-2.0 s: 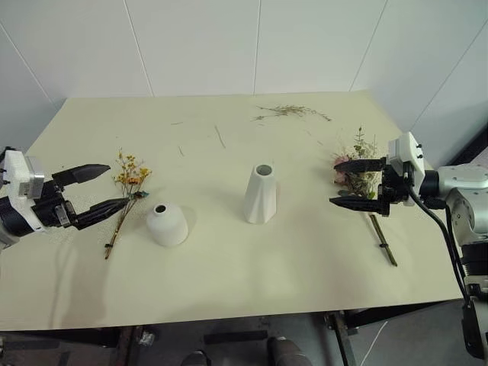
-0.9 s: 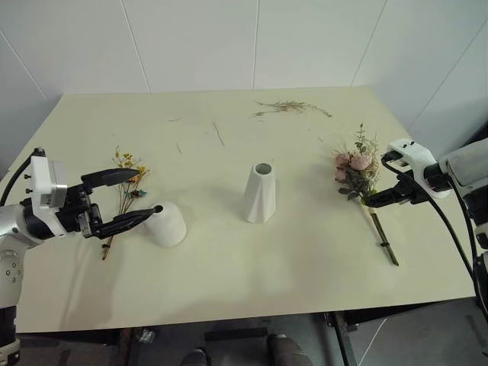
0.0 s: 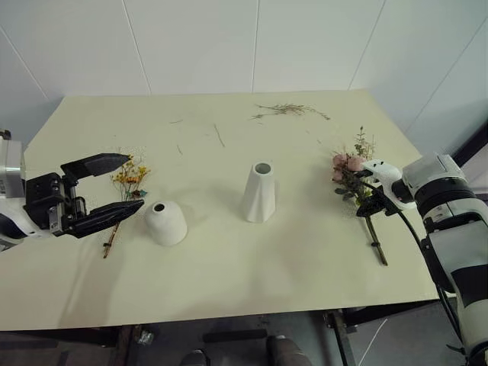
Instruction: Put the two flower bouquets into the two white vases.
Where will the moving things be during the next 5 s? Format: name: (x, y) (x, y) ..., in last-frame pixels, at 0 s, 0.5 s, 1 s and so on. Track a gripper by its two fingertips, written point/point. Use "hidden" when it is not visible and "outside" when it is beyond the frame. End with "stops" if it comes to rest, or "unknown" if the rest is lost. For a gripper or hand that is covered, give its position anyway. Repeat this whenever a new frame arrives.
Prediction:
pink rose bouquet: (357, 183) (326, 149) (343, 23) (316, 23) (303, 42) (303, 72) (288, 104) (292, 109) (294, 107) (301, 107) (303, 107)
left gripper: (131, 158)/(145, 202) (133, 163)/(146, 207) (123, 154)/(140, 191) (130, 158)/(147, 192) (129, 160)/(147, 194) (125, 159)/(145, 193) (107, 164)/(131, 195) (72, 186)/(102, 204) (87, 208)/(114, 219) (128, 213)/(143, 218) (137, 212)/(142, 215)
right gripper: (360, 208)/(356, 214) (329, 181)/(328, 184) (310, 75)/(306, 79) (284, 72)/(281, 75) (269, 106)/(265, 110) (275, 119)/(260, 125) (280, 143)/(267, 168) (306, 158)/(301, 192) (315, 180)/(319, 223) (300, 179)/(303, 228) (292, 178)/(294, 227)

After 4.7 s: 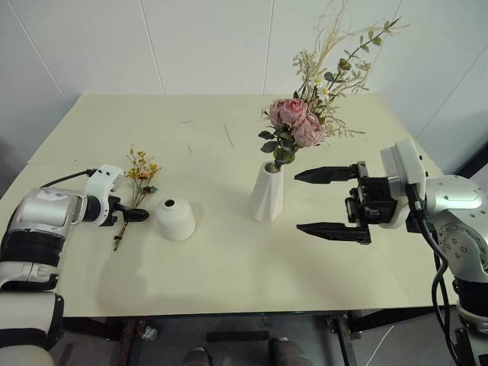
yellow dried flower bouquet: (136, 190) (134, 191) (134, 190) (107, 124) (99, 81) (117, 88) (134, 101) (149, 114) (155, 124) (160, 133) (166, 142)
left gripper: (143, 213)/(149, 215) (133, 212)/(137, 215) (125, 211)/(128, 214) (116, 168)/(119, 170) (126, 138)/(131, 140) (145, 143)/(149, 145) (157, 154)/(162, 156) (168, 165)/(172, 167) (171, 174)/(175, 176) (157, 175)/(168, 188) (142, 176)/(162, 199)
right gripper: (294, 178)/(296, 226) (290, 178)/(293, 228) (287, 178)/(292, 229) (287, 176)/(289, 224) (284, 169)/(284, 214) (282, 165)/(281, 209) (281, 164)/(279, 207) (280, 163)/(276, 205) (278, 161)/(272, 202) (277, 162)/(269, 202) (275, 162)/(266, 201)

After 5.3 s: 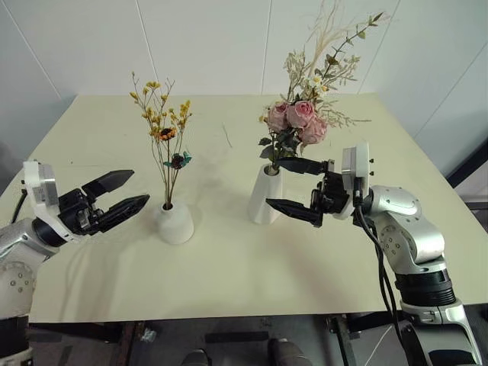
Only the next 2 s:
pink rose bouquet: (300, 108) (294, 108) (292, 108) stops
yellow dried flower bouquet: (165, 144) (169, 146) (163, 150) (167, 169) (181, 172)
left gripper: (134, 172)/(150, 196) (175, 177)/(176, 196) (174, 172)/(179, 192) (155, 180)/(159, 208) (130, 187)/(141, 220)
right gripper: (275, 161)/(265, 201) (275, 159)/(266, 199) (284, 160)/(274, 201) (295, 166)/(288, 206) (310, 172)/(305, 213)

